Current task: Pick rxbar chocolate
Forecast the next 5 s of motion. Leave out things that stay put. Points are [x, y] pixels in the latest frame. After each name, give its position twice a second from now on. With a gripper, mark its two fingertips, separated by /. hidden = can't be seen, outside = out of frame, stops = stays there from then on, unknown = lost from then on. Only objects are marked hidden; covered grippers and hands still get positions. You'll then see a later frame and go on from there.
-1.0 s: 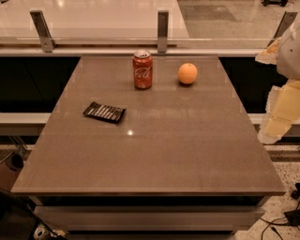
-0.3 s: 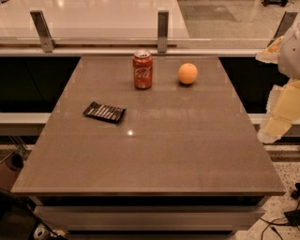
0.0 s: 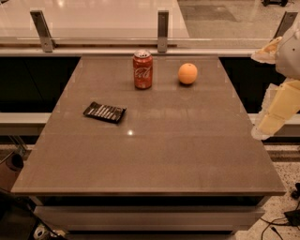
robot gripper: [257, 135]/[253, 57] [227, 130]/[230, 61] [198, 127]/[208, 67] [179, 127]/[195, 73] [161, 128]/[181, 77] [147, 129]/[167, 79] [132, 130]/[152, 81] [120, 131]/[140, 83] [112, 133]/[132, 87] [103, 135]/[123, 90] [97, 138]/[118, 94]

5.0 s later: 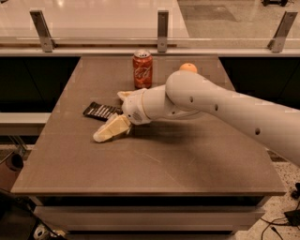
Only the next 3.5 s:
black rxbar chocolate bar: [105, 113] [104, 113] [103, 113] [101, 115] [100, 116] [101, 113] [101, 105] [97, 87]
robot gripper: [97, 138]/[118, 94] [95, 134]/[112, 98] [93, 128]/[105, 103] [94, 123]/[102, 106] [94, 121]/[101, 107] [94, 118]/[101, 104] [95, 110]/[101, 95] [92, 94]/[97, 76]

